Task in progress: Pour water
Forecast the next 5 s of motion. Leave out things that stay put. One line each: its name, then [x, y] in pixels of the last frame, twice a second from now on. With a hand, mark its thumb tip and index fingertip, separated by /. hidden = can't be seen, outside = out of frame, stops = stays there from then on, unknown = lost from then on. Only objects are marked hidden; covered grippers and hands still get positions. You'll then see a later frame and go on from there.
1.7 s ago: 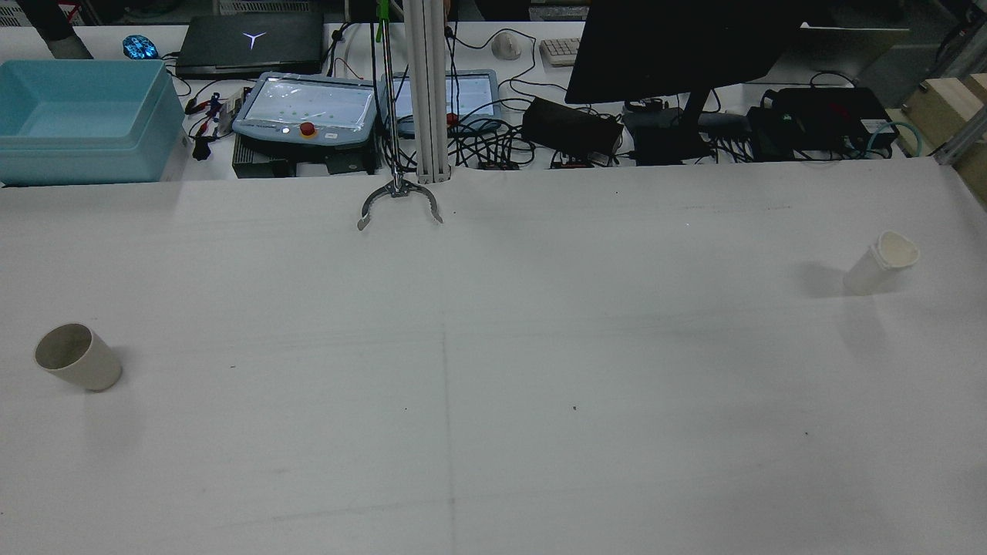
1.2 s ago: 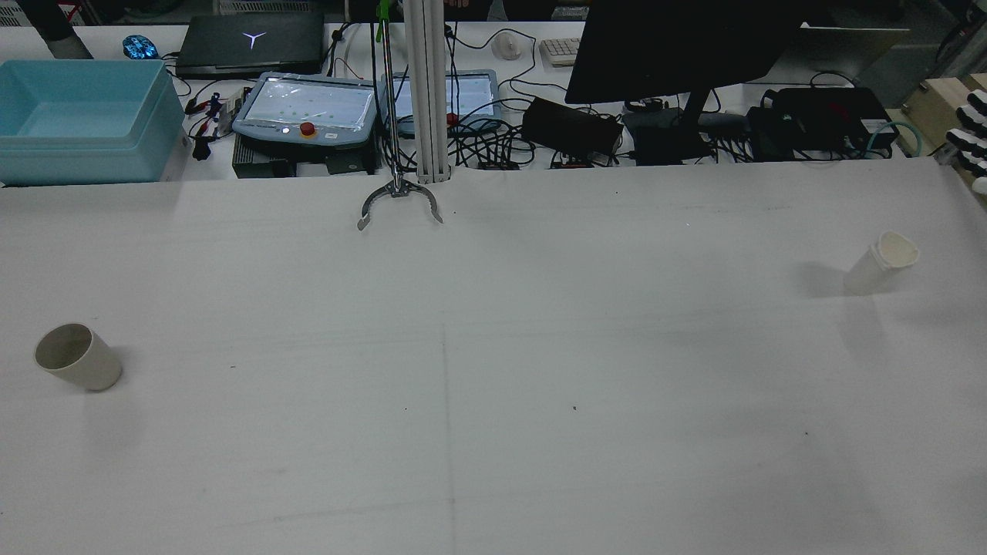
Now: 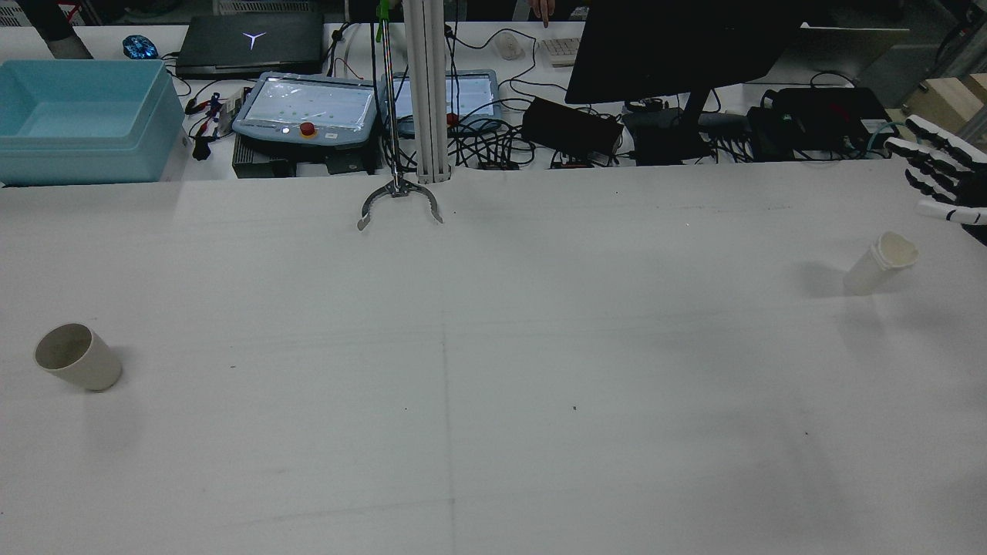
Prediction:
beige cup: [79, 356] [79, 356] [79, 356] [79, 356] [79, 356] [82, 353] [92, 343] [124, 327] [174, 318] [199, 322] [198, 322]
left robot hand: outside outside [17, 413]/[49, 292] [63, 406]/[90, 286] [87, 404]/[113, 288] [104, 401]/[118, 315] [120, 379]/[117, 316] [157, 353]/[150, 301] [208, 347]/[201, 293] [234, 351]/[227, 298] [233, 350]/[225, 298]
right robot hand: [918, 207]/[885, 142] [919, 210]/[889, 142] [921, 213]/[894, 142] [923, 215]/[903, 142] [924, 218]/[910, 142] [933, 220]/[918, 146] [959, 235]/[947, 159] [985, 267]/[971, 192] [976, 300]/[948, 229] [957, 309]/[928, 238] [927, 286]/[902, 218]

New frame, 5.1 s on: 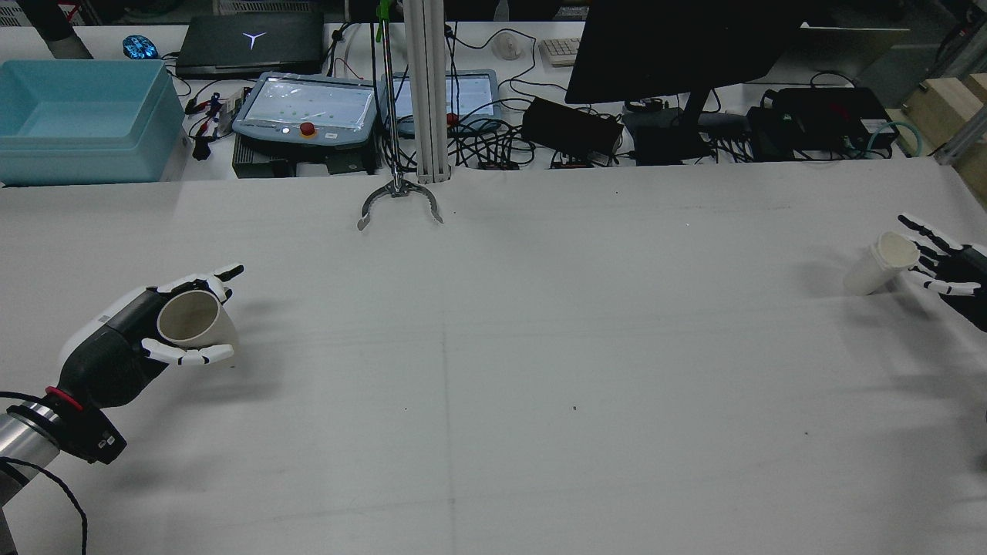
beige cup: [197, 322] [194, 324] [196, 329] [212, 334] [301, 331] [430, 328] [506, 301] [471, 264] [311, 279] [244, 295] [162, 323]
white paper cup: [881, 264] [874, 258] [873, 249] [871, 223] [844, 127] [724, 92] [628, 133] [719, 126] [968, 81] hidden hidden
left robot hand: [233, 350]/[225, 298] [230, 352]/[222, 299] [232, 355]/[223, 302] [247, 359]/[239, 308] [335, 359]/[327, 305] [461, 354]/[454, 300] [537, 325]/[531, 270] [506, 286]/[499, 230] [345, 301]/[339, 249] [276, 316]/[270, 264] [192, 344]/[186, 293]
right robot hand: [924, 284]/[899, 216] [897, 278]/[869, 217] [885, 265]/[853, 214] [874, 236]/[838, 188] [845, 148]/[801, 90] [731, 119]/[673, 73] [638, 158]/[574, 122] [726, 143]/[665, 104] [975, 90]/[917, 67] outside outside

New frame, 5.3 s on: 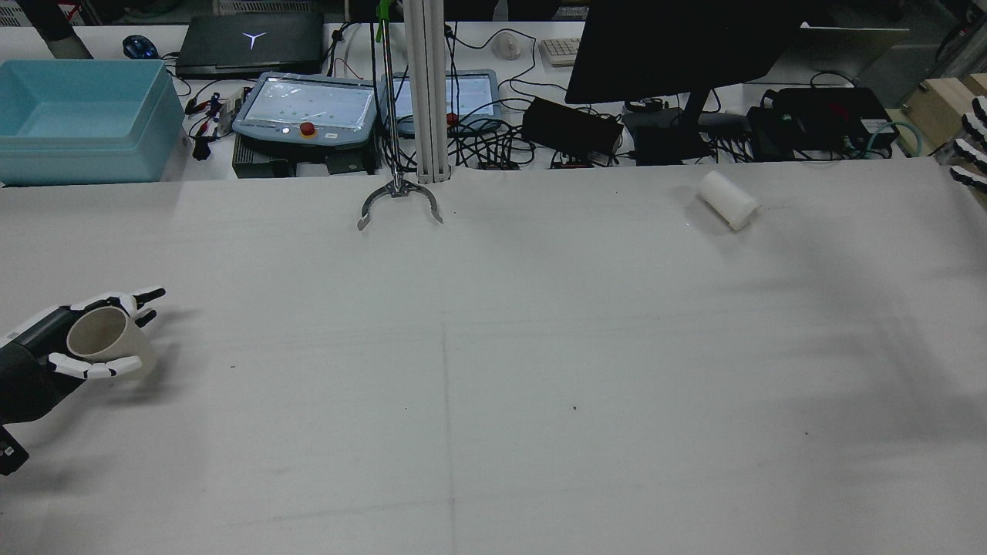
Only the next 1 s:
beige cup: [111, 342] [53, 361] [36, 352]
white paper cup: [728, 200] [704, 200] [696, 202]
left robot hand: [140, 362]/[134, 311] [84, 380]/[79, 330] [66, 374]/[60, 320]
right robot hand: [985, 197]/[955, 142] [985, 207]/[964, 154] [985, 214]/[971, 160]

